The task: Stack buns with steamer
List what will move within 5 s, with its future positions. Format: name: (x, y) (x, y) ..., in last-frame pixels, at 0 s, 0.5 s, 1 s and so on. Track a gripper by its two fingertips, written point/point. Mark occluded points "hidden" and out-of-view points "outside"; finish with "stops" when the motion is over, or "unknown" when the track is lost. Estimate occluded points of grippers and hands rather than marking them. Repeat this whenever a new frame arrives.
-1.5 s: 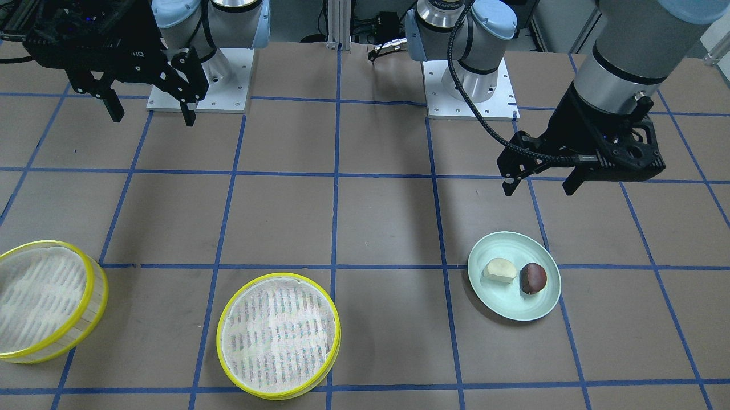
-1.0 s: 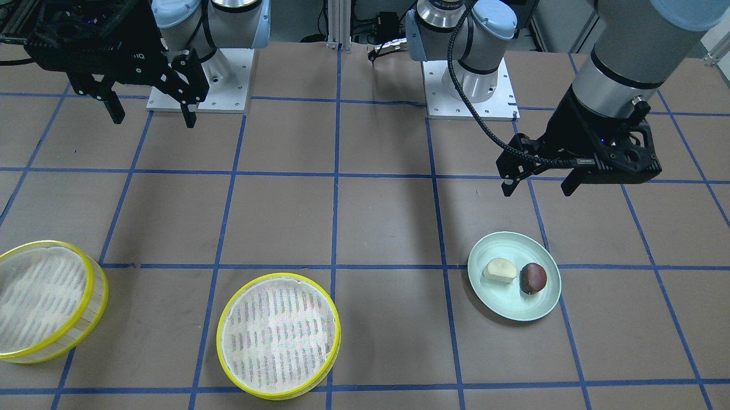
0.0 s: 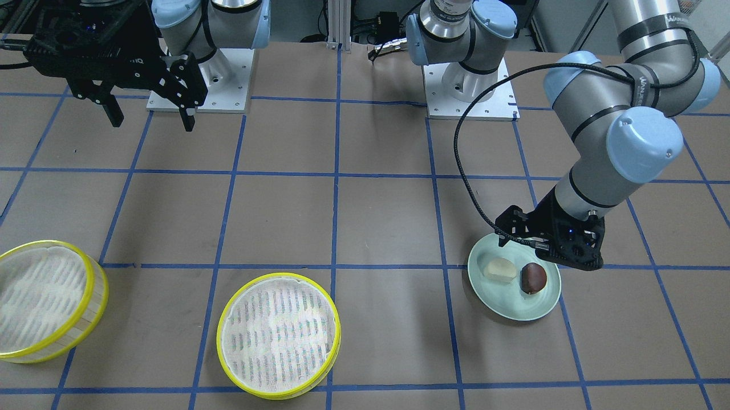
white bun: (500, 270) (500, 270) (500, 270) (499, 273) (498, 279) (497, 285) (419, 305) (348, 309) (313, 303) (309, 306) (310, 311)
robot's left gripper: (547, 253)/(502, 243) (538, 266)/(498, 268) (525, 264)/(494, 284) (511, 260)/(488, 286) (501, 270)/(493, 279) (496, 293)/(492, 297) (425, 317)/(422, 319) (341, 312)/(338, 314) (307, 308)/(304, 310) (315, 306)/(291, 317) (318, 307)/(283, 324)
robot's right gripper: (189, 131)/(124, 126) (188, 132)/(123, 128) (187, 132)/(122, 128) (186, 132)/(120, 129) (185, 132)/(118, 129) (180, 132)/(113, 129) (161, 133)/(92, 131) (34, 163)/outside outside outside outside

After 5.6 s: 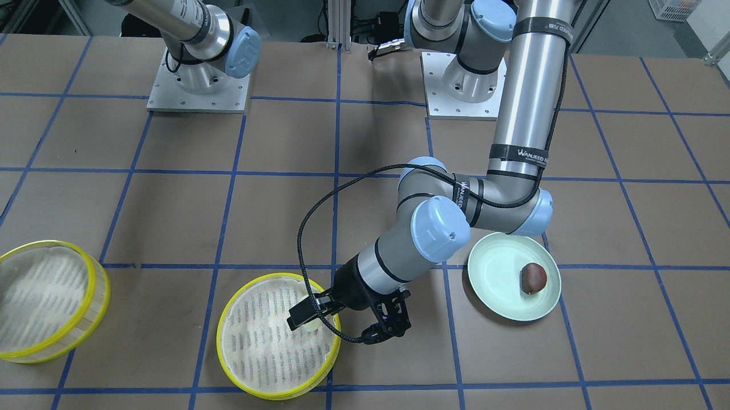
brown bun: (533, 277) hidden hidden (533, 277) (530, 277) (526, 278) (528, 282) (538, 288) (527, 287) (515, 287) (503, 286)
yellow-rimmed steamer tray: (46, 301) (45, 294) (47, 287) (118, 302) (182, 313) (242, 322) (279, 327) (277, 328) (275, 327) stops
robot's left gripper: (328, 312)/(291, 326) (387, 317)/(346, 329) (495, 304)/(452, 309) (568, 275)/(524, 268) (565, 270)/(527, 254) (544, 283)/(510, 267) (544, 289)/(510, 274) (538, 288)/(528, 284) (539, 292)/(532, 291) (512, 291)/(508, 291) (501, 287)/(496, 287)
robot's right gripper: outside outside outside (37, 290)/(31, 289) (152, 293)/(146, 292) (205, 301)/(201, 299) (226, 307)/(222, 305) (223, 309)/(219, 308) (219, 309)/(215, 308) (218, 303)/(213, 302) (218, 303)/(214, 302)

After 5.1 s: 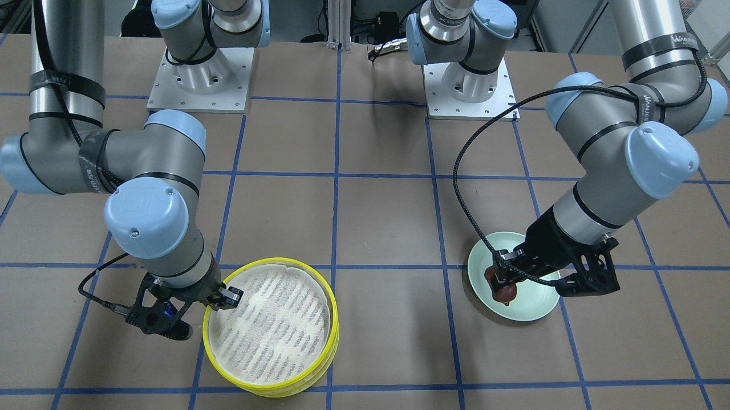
brown bun: (502, 286) (468, 284) (433, 283) (357, 288) (313, 294) (289, 300) (252, 336) (252, 339) (261, 335) stops
robot's left gripper: (499, 287)/(495, 287) (472, 286)/(467, 286) (431, 284)/(426, 285) (353, 291)/(348, 292) (309, 297)/(304, 299) (309, 292)/(279, 304) (314, 290)/(276, 303) (375, 289)/(331, 299) (491, 254)/(441, 258) (555, 186)/(500, 191) (562, 166)/(508, 172)
robot's right gripper: (218, 303)/(213, 302) (218, 302)/(213, 300) (218, 298)/(192, 290) (209, 222)/(150, 214) (210, 161)/(146, 162) (210, 145)/(145, 149) stops

